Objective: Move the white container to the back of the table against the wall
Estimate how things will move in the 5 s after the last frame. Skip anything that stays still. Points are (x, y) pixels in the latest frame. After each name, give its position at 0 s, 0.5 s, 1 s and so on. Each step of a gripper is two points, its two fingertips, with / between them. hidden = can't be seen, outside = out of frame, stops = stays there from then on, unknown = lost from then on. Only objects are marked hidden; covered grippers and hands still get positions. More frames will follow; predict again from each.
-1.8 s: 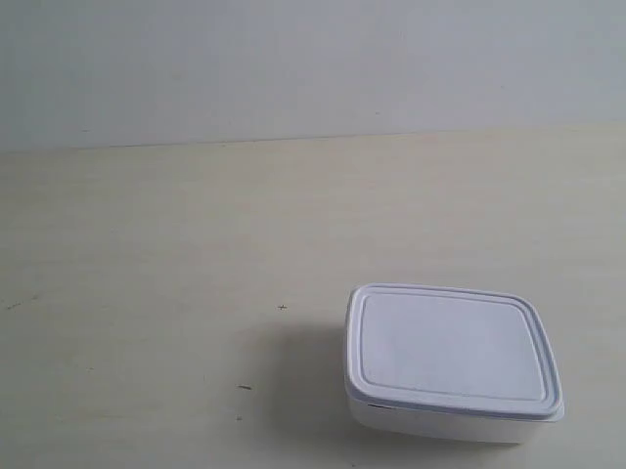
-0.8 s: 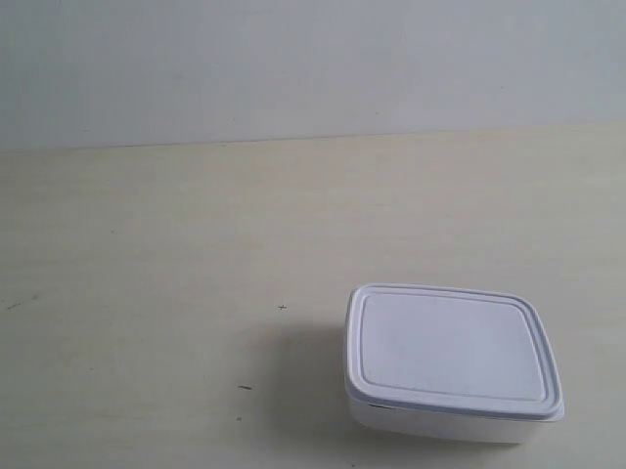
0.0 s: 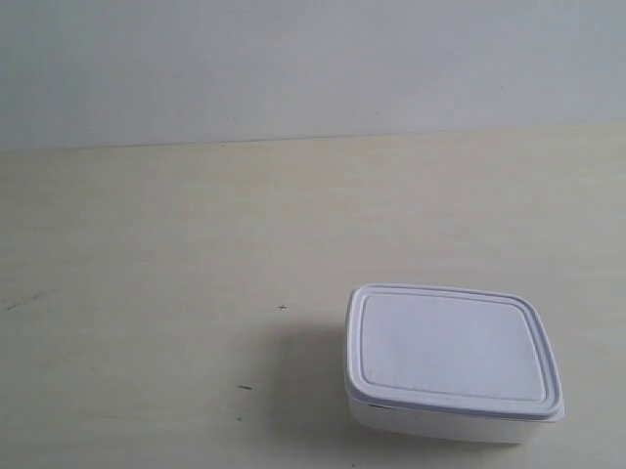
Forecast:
robot's left gripper: outside outside outside outside outside outside (169, 268)/(170, 268) (338, 467)/(339, 467) (390, 445)/(391, 446) (412, 445)/(413, 445) (415, 453)/(416, 454)
robot's right gripper: outside outside outside (543, 401)/(544, 401) (560, 467)/(561, 467) outside outside outside outside outside (533, 433)/(534, 433)

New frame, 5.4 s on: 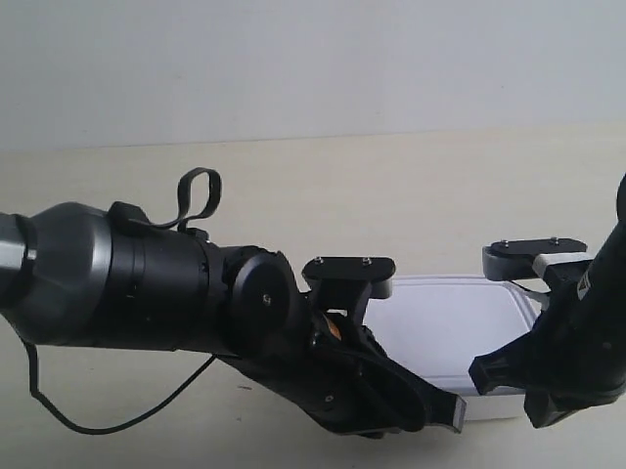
white lidded container: (447, 346) (434, 317) (416, 288) (407, 259) (400, 231) (390, 209) (381, 193) (374, 179) (368, 167) (366, 157) (363, 148)
robot's left gripper: (412, 428)/(413, 428) (397, 396)/(397, 396) (375, 350)/(375, 350) (375, 295)/(375, 295) (388, 272)/(388, 272) (364, 245)/(364, 245) (351, 223)/(351, 223) (334, 204)/(334, 204) (305, 223)/(306, 223) (260, 239)/(260, 239) (230, 258)/(231, 258)
robot's right gripper: (530, 420)/(531, 420) (502, 376)/(503, 376) (474, 339)/(475, 339) (448, 309)/(449, 309) (429, 266)/(429, 266) (414, 250)/(415, 250) (399, 228)/(399, 228) (381, 219)/(381, 219) (365, 200)/(365, 200) (358, 185)/(359, 185) (368, 180)/(369, 180)

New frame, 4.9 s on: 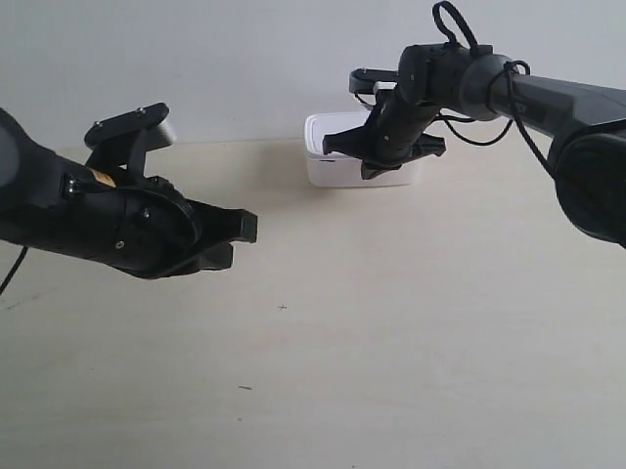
robot's left gripper: (234, 259)/(235, 259) (223, 241)/(223, 241) (215, 236)/(215, 236) (205, 226)/(205, 226) (151, 249)/(152, 249) (36, 311)/(37, 311) outside outside outside outside outside
robot's right gripper: (366, 175)/(367, 175) (364, 176)/(365, 176) (361, 163)/(362, 163) (363, 176)/(364, 176) (353, 173)/(353, 173) (385, 150)/(386, 150) (495, 209)/(496, 209) outside outside outside outside

